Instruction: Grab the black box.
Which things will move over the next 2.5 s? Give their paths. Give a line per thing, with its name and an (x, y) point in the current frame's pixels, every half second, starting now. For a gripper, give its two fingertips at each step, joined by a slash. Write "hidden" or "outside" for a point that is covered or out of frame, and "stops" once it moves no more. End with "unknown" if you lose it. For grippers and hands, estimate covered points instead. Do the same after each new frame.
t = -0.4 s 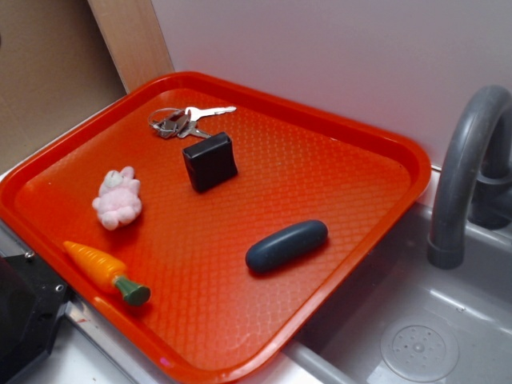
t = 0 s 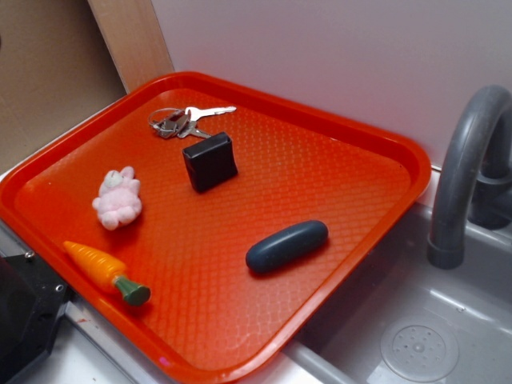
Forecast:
robot's right gripper: outside (105, 85)/(135, 106) (171, 130)/(199, 154) (209, 160)/(228, 175) (144, 82)/(163, 93) outside

